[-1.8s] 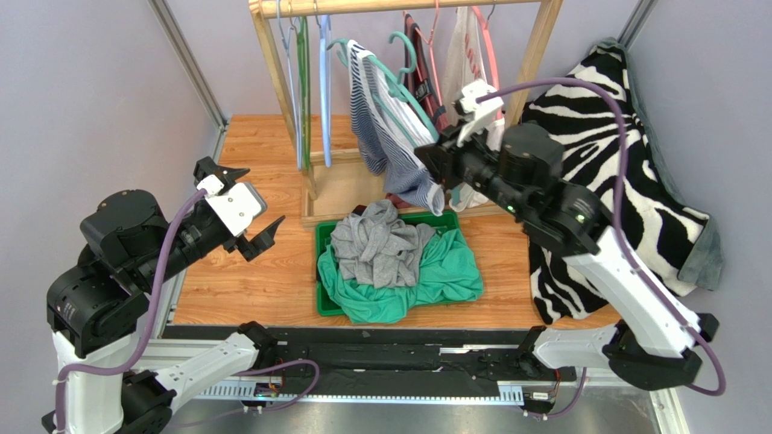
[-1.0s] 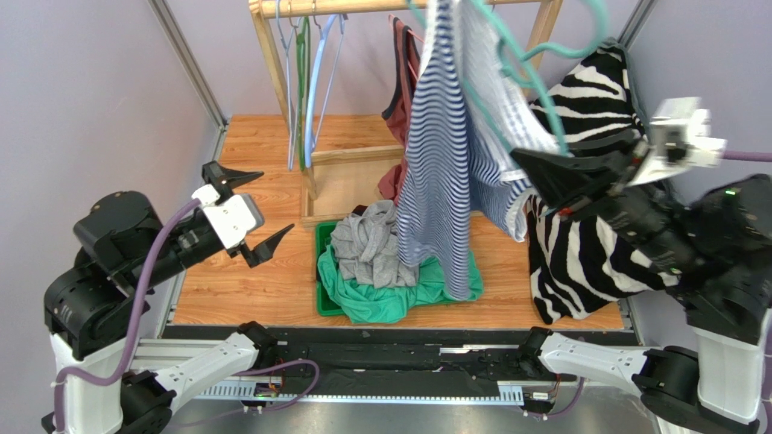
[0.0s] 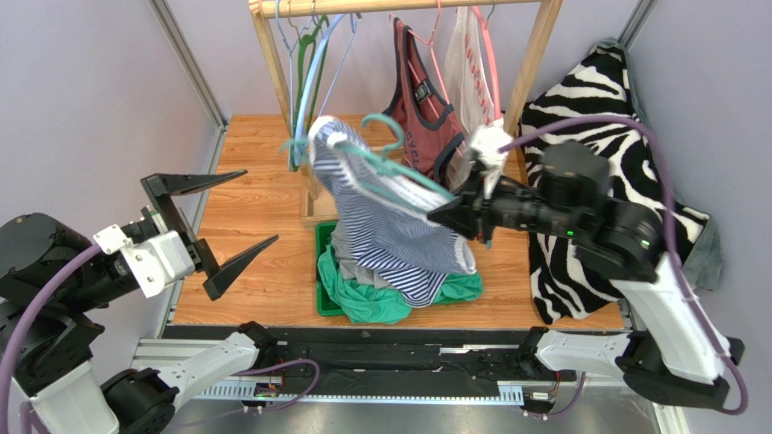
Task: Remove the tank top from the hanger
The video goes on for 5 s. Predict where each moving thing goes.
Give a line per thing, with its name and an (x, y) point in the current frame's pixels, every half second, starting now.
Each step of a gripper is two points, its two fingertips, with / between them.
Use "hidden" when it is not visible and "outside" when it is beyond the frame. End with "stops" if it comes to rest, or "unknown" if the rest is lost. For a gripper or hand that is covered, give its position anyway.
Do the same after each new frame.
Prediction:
navy and white striped tank top: (388, 217) (380, 259) (381, 259) (384, 258) (383, 258) (379, 251) (375, 249) (374, 237) (374, 221) stops
teal plastic hanger: (380, 172) (362, 232) (359, 239) (360, 244) (358, 237) (353, 222) (349, 220) (347, 197) (346, 170) (342, 174) (341, 180)
robot's left gripper: (251, 170)/(281, 232) (317, 199)/(324, 248) (326, 219)/(327, 255) (333, 207)/(335, 248) (336, 230)/(336, 236) (328, 208)/(330, 214) (324, 207)/(325, 212) (320, 183)/(322, 188) (315, 159)/(318, 164) (311, 167)/(314, 173) (306, 173)/(309, 179)
robot's right gripper: (428, 216)/(429, 212) (411, 259)/(412, 255) (413, 264)/(414, 260) (416, 269)/(417, 265) (415, 261)/(416, 257) (429, 224)/(451, 200) (448, 224)/(465, 212) (463, 233)/(477, 221) (411, 217)/(429, 205) (415, 184)/(438, 172) (416, 171)/(416, 171)

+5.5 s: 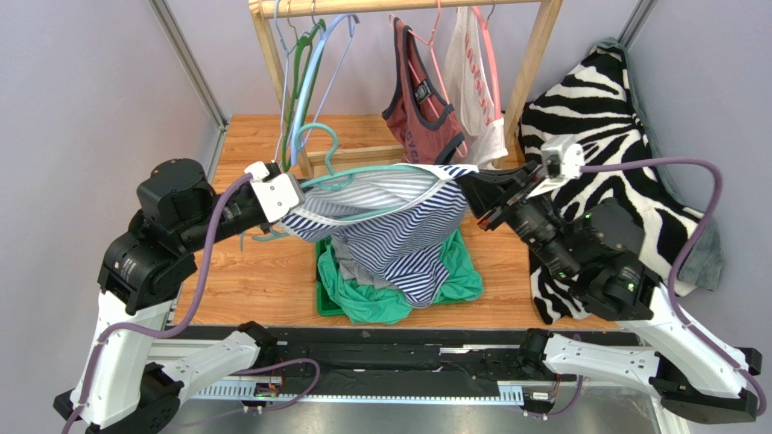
navy and white striped tank top: (386, 227) (384, 229) (385, 235) (374, 238) (372, 249) (377, 260) (379, 262) (378, 250) (390, 222) stops
teal plastic hanger: (346, 190) (347, 195) (343, 194) (367, 173) (381, 182) (380, 211) (384, 218) (408, 201) (432, 172) stops
robot's left gripper: (312, 180)/(314, 185) (309, 190)/(311, 195) (306, 186)/(308, 190) (328, 159)/(330, 164) (350, 172)/(351, 177) (350, 188)/(350, 193) (347, 195)/(347, 200) (351, 149)/(357, 201) (319, 133)/(345, 182) (356, 169)/(376, 207) (373, 177)/(373, 177)
robot's right gripper: (450, 172)/(450, 172) (450, 166)/(450, 166) (454, 194)/(454, 194) (432, 223)/(451, 210) (486, 235)/(511, 204) (429, 230)/(443, 197) (426, 235)/(431, 219) (449, 224)/(450, 223) (488, 210)/(489, 209) stops

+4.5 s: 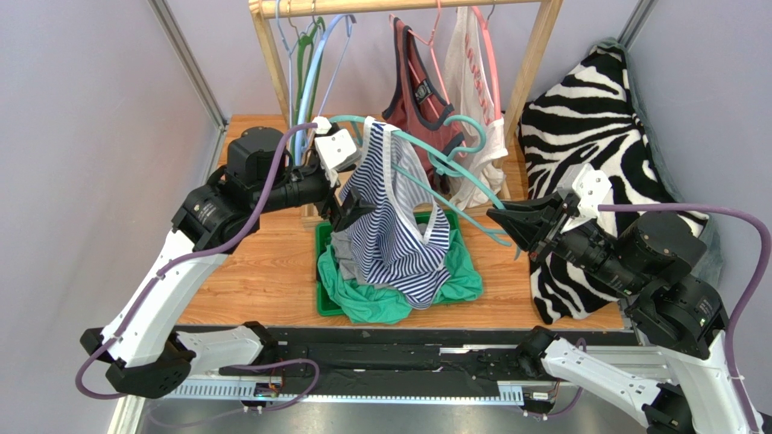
navy and white striped tank top: (393, 222) (391, 219) (380, 209) (372, 242) (372, 267) (371, 271) stops
teal plastic hanger: (434, 170) (437, 172) (462, 211) (523, 189) (433, 128) (409, 86) (400, 78) (390, 66) (381, 60) (376, 61) (370, 66)
robot's left gripper: (356, 167)/(377, 206) (372, 175)/(372, 175) (338, 122)/(338, 122) (353, 163)/(353, 163) (356, 228)/(356, 228) (368, 245)/(368, 245) (346, 246)/(354, 281) (339, 199)/(352, 243) (275, 168)/(302, 222) (271, 156)/(301, 206) (272, 151)/(304, 200)
robot's right gripper: (488, 208)/(489, 207) (491, 211)/(492, 210) (518, 253)/(519, 251) (574, 243)/(575, 242) (466, 155)/(468, 154) (432, 109)/(434, 109) (422, 96)/(424, 96) (413, 83)/(414, 82) (403, 81)/(404, 81) (394, 88)/(396, 87) (387, 89)/(388, 89)

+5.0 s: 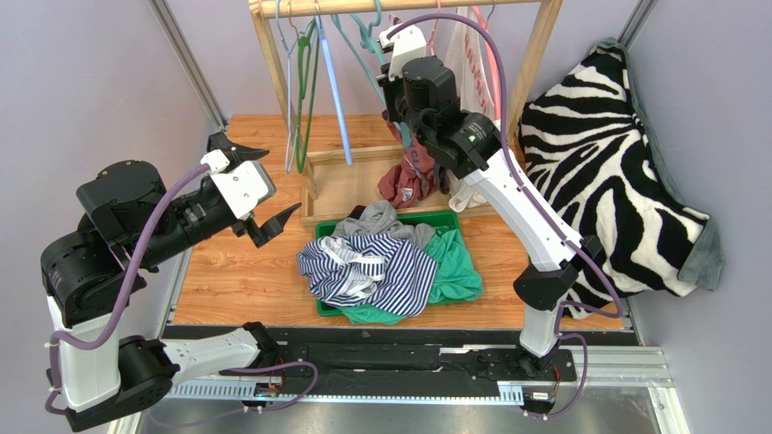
teal plastic hanger: (372, 66) (351, 64) (365, 63) (367, 70) (351, 70) (351, 70) (347, 72) (346, 70) (341, 68) (337, 68) (331, 70)
red tank top with navy trim: (421, 127) (421, 127) (421, 127) (421, 127) (421, 127) (418, 126) (417, 122) (423, 131) (439, 129) (447, 119) (430, 115)
pink hanger: (433, 78) (433, 78) (433, 78) (433, 78) (432, 78) (430, 76) (434, 64) (439, 74) (462, 63) (482, 64) (482, 58)
robot's right gripper: (389, 90)/(390, 89) (353, 95)/(362, 93) (406, 87)/(436, 81) (426, 110)/(454, 105) (429, 118)/(455, 114) (442, 125)/(443, 124) (448, 103)/(448, 103) (449, 143)/(450, 142) (498, 118)/(499, 118) (517, 132)/(518, 131) (522, 137)/(522, 136)

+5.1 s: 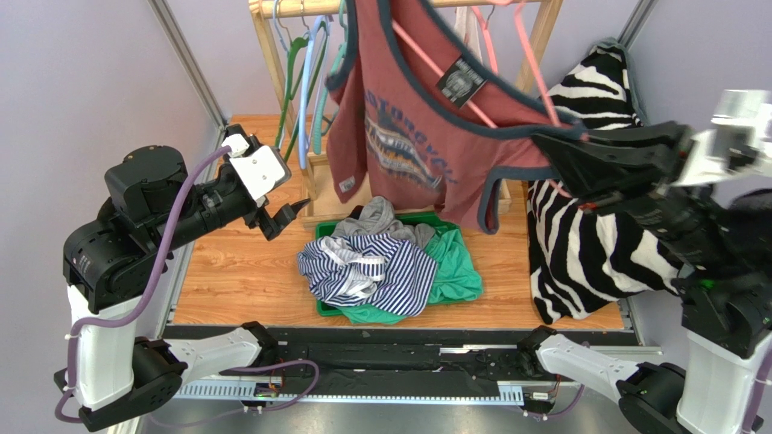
teal plastic hanger: (330, 70) (342, 68) stops
red tank top with navy trim: (428, 115) (482, 121) (465, 144) (446, 140) (413, 197) (417, 152) (414, 132) (388, 209) (387, 242) stops
pink hanger: (482, 58) (608, 48) (532, 34) (495, 49) (410, 113) (427, 53) (437, 35) (375, 152) (366, 214) (372, 217) (364, 208)
robot's left gripper: (282, 151)/(312, 198) (279, 151)/(310, 198) (280, 153)/(311, 200) (277, 153)/(308, 198) (270, 164)/(300, 215) (273, 162)/(302, 212) (273, 162)/(301, 212) (252, 168)/(283, 223) (288, 180)/(301, 244) (332, 182)/(332, 240) (332, 208)/(332, 208)
robot's right gripper: (537, 130)/(538, 129) (641, 121)/(641, 120) (566, 84)/(567, 83) (537, 91)/(538, 90) (473, 180)/(474, 179) (481, 96)/(481, 95) (488, 81)/(488, 80) (450, 196)/(450, 195) (448, 234)/(448, 233) (452, 233)/(452, 232) (444, 224)/(444, 223)

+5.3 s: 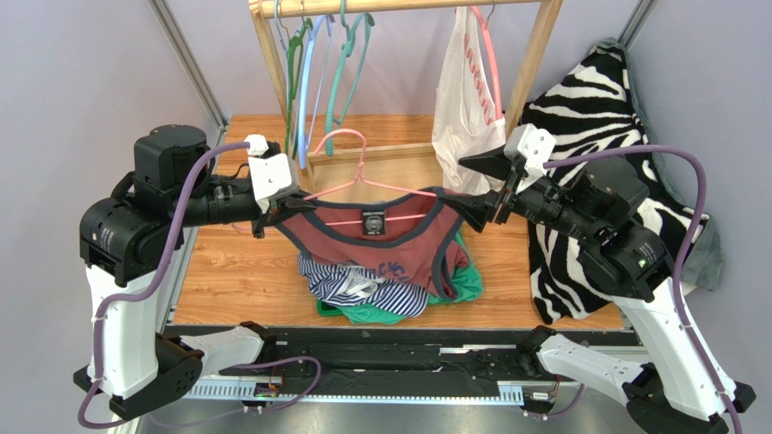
red tank top with navy trim: (380, 241) (378, 231) (377, 225) (381, 221) (378, 224) (375, 226) (380, 221) (383, 224) (383, 232) (384, 241) (387, 246)
pink hanger: (353, 200) (345, 189) (341, 183) (341, 179) (338, 181) (336, 184) (337, 187) (339, 185) (356, 181) (387, 190) (401, 206)
robot's left gripper: (316, 202)/(317, 203) (302, 189)/(302, 189) (302, 190)/(303, 190) (302, 184)/(302, 185) (298, 188)/(298, 188) (296, 191)/(296, 192) (296, 193)/(297, 194) (295, 195)/(295, 196) (301, 185)/(301, 185) (358, 190)/(358, 191) (361, 195)/(361, 196)
robot's right gripper: (440, 197)/(458, 166) (455, 216)/(472, 198) (431, 189)/(437, 185) (447, 190)/(447, 190) (454, 172)/(462, 167) (444, 176)/(448, 174) (455, 167)/(455, 167) (487, 142)/(487, 142) (470, 197)/(474, 195) (499, 211)/(513, 180) (442, 213)/(447, 193)

